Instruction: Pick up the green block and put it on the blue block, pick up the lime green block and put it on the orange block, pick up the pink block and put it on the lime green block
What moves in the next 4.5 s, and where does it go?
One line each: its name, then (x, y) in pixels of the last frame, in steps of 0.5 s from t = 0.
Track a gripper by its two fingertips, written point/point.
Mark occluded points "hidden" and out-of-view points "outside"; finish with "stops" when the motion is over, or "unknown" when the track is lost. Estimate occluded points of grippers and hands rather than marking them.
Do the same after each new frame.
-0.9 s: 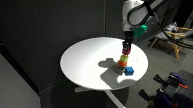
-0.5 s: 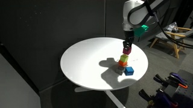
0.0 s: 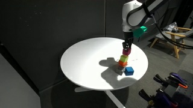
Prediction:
gripper: (130, 48)/(127, 51) (129, 49)/(126, 52) (128, 50)/(125, 52) (128, 50)/(124, 53) (128, 48)/(123, 53) (128, 47)/(123, 52) (131, 47)/(126, 53) (135, 48)/(130, 54) (137, 47)/(132, 53) (138, 48)/(132, 53)

